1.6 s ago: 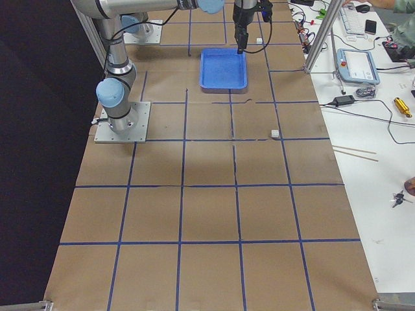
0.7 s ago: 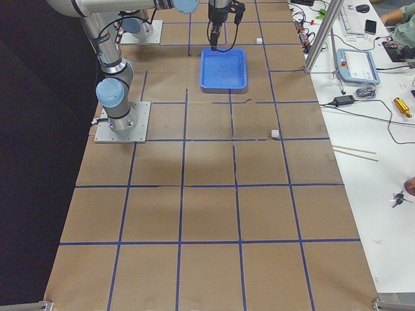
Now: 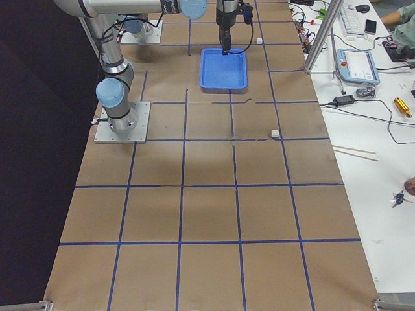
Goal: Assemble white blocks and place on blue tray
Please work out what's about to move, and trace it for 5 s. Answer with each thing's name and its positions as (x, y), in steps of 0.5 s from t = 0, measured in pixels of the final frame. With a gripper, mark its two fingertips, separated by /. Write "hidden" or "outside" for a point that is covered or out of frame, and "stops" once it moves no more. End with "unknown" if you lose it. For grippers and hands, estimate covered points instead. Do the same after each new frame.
white block: (259, 41) hidden hidden hidden hidden hidden hidden (260, 37) (248, 43) (235, 50) (227, 58)
robot's left gripper: (239, 4)/(231, 11) (250, 17)/(239, 22) (261, 26)/(248, 29) (266, 34)/(252, 35) (267, 38)/(253, 39) (265, 41)/(253, 41) (265, 41)/(256, 42) (263, 37)/(258, 37) (255, 38)/(249, 38) (238, 51)/(232, 50) (227, 63)/(221, 62)
robot's right gripper: (222, 41)/(224, 55) (228, 58)/(241, 70) (236, 78)/(256, 83) (252, 95)/(273, 95) (268, 106)/(288, 105) (271, 118)/(290, 118) (271, 127)/(289, 127) (268, 131)/(285, 131) (266, 133)/(282, 133) (268, 133)/(280, 133) (271, 133)/(278, 133)

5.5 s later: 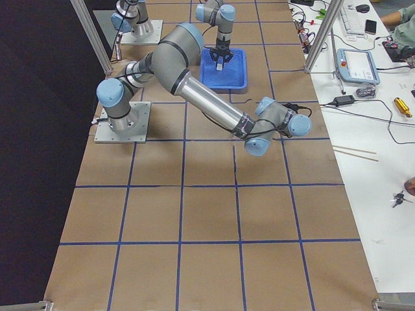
robot's left gripper: (222, 67)/(217, 67) (226, 66)/(216, 65) (228, 46)/(214, 45) (228, 19)/(213, 21) outside/(213, 5) outside outside stops
robot's right gripper: (275, 128)/(282, 128) (270, 113)/(277, 113) (254, 97)/(261, 97) (243, 86)/(249, 85) (234, 77)/(241, 77) (226, 70)/(232, 70) (220, 66)/(226, 66) (219, 66)/(225, 66) (218, 68)/(224, 69) stops

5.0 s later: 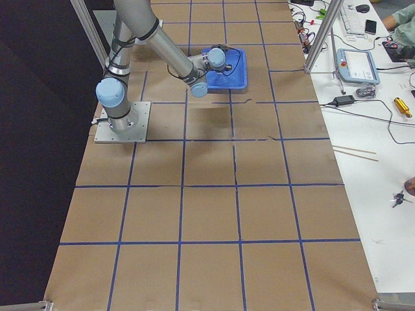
robot's right gripper: (217, 70)/(223, 71) (216, 71)/(222, 71) (217, 70)/(223, 70) (217, 70)/(223, 71) (216, 70)/(222, 70) (216, 70)/(222, 71) (216, 70)/(222, 71) (212, 69)/(226, 71) (214, 68)/(228, 70) (220, 68)/(235, 70) (227, 67)/(241, 73)

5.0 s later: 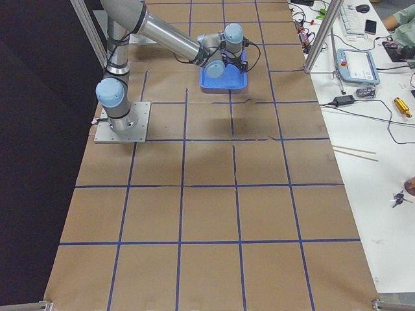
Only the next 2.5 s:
robot's right gripper: (227, 67)/(241, 73) (233, 70)/(243, 81) (233, 64)/(235, 78) (227, 49)/(225, 62) (221, 42)/(219, 55) (222, 42)/(219, 55)

